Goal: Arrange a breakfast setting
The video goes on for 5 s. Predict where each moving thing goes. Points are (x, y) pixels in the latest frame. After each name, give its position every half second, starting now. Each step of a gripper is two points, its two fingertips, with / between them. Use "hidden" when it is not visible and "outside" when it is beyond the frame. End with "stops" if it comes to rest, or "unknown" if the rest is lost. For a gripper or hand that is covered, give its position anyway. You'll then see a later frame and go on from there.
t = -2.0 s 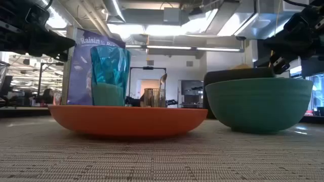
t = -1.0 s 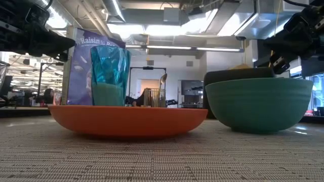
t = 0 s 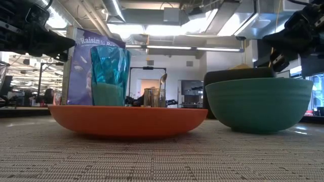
robot's left gripper: (74, 43)/(74, 43) (79, 44)/(79, 44) (83, 46)/(83, 46) (86, 42)/(86, 42) outside outside outside (82, 15)/(85, 7) (73, 4)/(78, 1) (60, 22)/(71, 20) (59, 48)/(72, 49)
robot's right gripper: (263, 39)/(263, 39) (256, 24)/(256, 24) (253, 32)/(253, 32) (252, 39)/(251, 46) (254, 28)/(252, 37) (256, 22)/(254, 30) (253, 8)/(253, 17) (238, 19)/(241, 35) (238, 23)/(242, 38) (235, 25)/(238, 39) (233, 25)/(236, 40)

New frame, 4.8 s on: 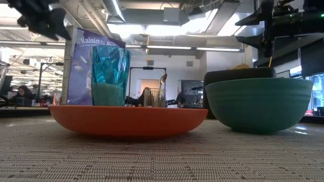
purple cereal bag: (94, 74) (94, 74) (94, 74) (97, 71) (101, 53) (116, 27) (139, 7) (142, 5) (151, 1) (175, 3) (199, 5)
robot's left gripper: (59, 41)/(70, 41) (60, 52)/(73, 53) (69, 57)/(81, 58) (83, 61)/(87, 61) (89, 44)/(89, 44) outside outside outside outside outside outside
robot's right gripper: (234, 25)/(237, 39) (233, 25)/(236, 40) (233, 23)/(235, 38) (233, 21)/(234, 37) (229, 7)/(230, 23) outside outside outside outside outside (221, 3)/(221, 3)

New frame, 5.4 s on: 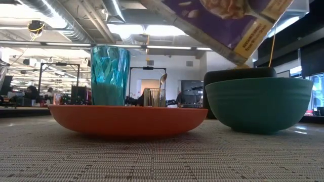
purple cereal bag: (218, 6) (215, 2) (213, 0) (215, 1) (241, 5) (268, 12) (266, 11) (256, 1) hidden hidden hidden
robot's left gripper: outside outside outside outside outside (156, 9)/(163, 2) (155, 5)/outside outside outside outside outside

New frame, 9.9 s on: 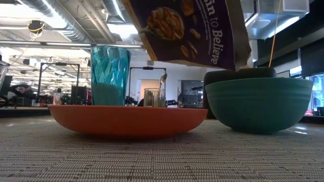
purple cereal bag: (191, 27) (207, 22) (213, 15) (215, 22) (217, 29) (218, 32) (220, 36) (222, 35) (224, 34) (227, 32) (227, 31)
robot's left gripper: outside outside outside outside/(170, 2) (181, 5)/(176, 11) (183, 13)/(179, 17) (188, 3)/(184, 7) outside/(186, 1) stops

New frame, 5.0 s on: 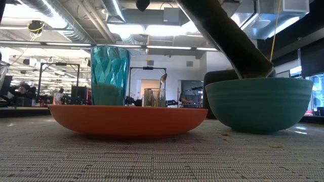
purple cereal bag: (227, 31) (217, 35) (221, 33) (223, 32) (221, 32) (219, 34) (222, 34) (222, 34) (223, 35) (216, 29) (210, 16)
robot's left gripper: outside (188, 2)/(184, 6) (189, 0)/(185, 4) outside/(186, 4) (189, 1)/(186, 5) outside/(186, 3) (188, 2)/(185, 6) (184, 11)/(181, 15) (184, 16)/(181, 19) (175, 12)/(173, 16) (168, 9)/(165, 12)

